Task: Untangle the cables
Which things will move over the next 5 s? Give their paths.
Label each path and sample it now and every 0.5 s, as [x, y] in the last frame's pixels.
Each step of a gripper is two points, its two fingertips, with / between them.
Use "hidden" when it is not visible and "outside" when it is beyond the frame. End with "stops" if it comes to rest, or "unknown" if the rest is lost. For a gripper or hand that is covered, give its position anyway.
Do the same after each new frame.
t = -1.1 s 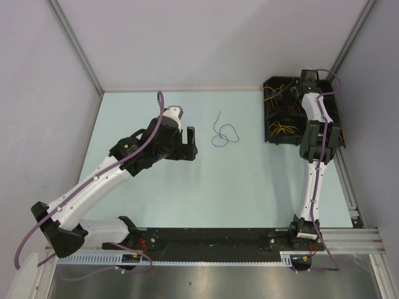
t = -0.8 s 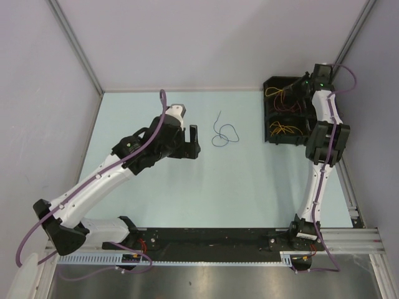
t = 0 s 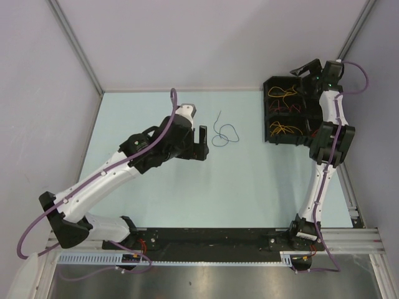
thin blue cable: [225, 133] [225, 133] [225, 133] [225, 133] [226, 132] [232, 131] [237, 131] [237, 132] [239, 135] [242, 134] [261, 120]
robot's left gripper: [186, 147]/[208, 150] [214, 135]/[235, 139] [206, 132]/[223, 127] [219, 136]/[231, 126] [221, 141]/[229, 133] [229, 136]/[229, 136] [234, 121]/[234, 121] [232, 128]/[232, 128] [233, 127]/[233, 127] [235, 128]/[235, 128] [217, 135]/[233, 126]
robot's right gripper: [292, 73]/[298, 89] [293, 82]/[300, 100] [286, 93]/[296, 111] [289, 106]/[301, 124] [297, 113]/[310, 132] [291, 114]/[303, 132] [258, 120]/[271, 135] [244, 124]/[256, 136] [240, 134]/[247, 140] [240, 141]/[240, 141] [265, 124]/[265, 124]

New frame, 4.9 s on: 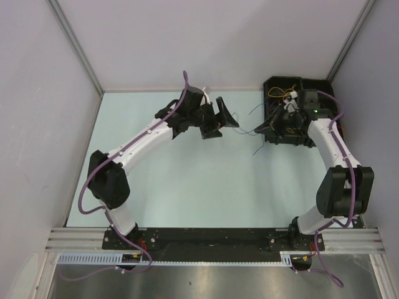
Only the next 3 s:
thin blue cable: [253, 128] [299, 79] [316, 76] [322, 77] [317, 93] [317, 93] hidden
robot's left gripper: [222, 134]/[238, 125] [199, 146]/[216, 138] [183, 148]/[200, 141] [165, 147]/[184, 139] [161, 146]/[180, 138] [165, 146]/[183, 139] [167, 153]/[185, 146]
robot's right gripper: [255, 131]/[255, 131] [299, 88]/[299, 88] [320, 79]/[320, 79] [328, 73]/[331, 78] [326, 56]/[337, 73] [316, 53]/[329, 70] [302, 96]/[314, 113]

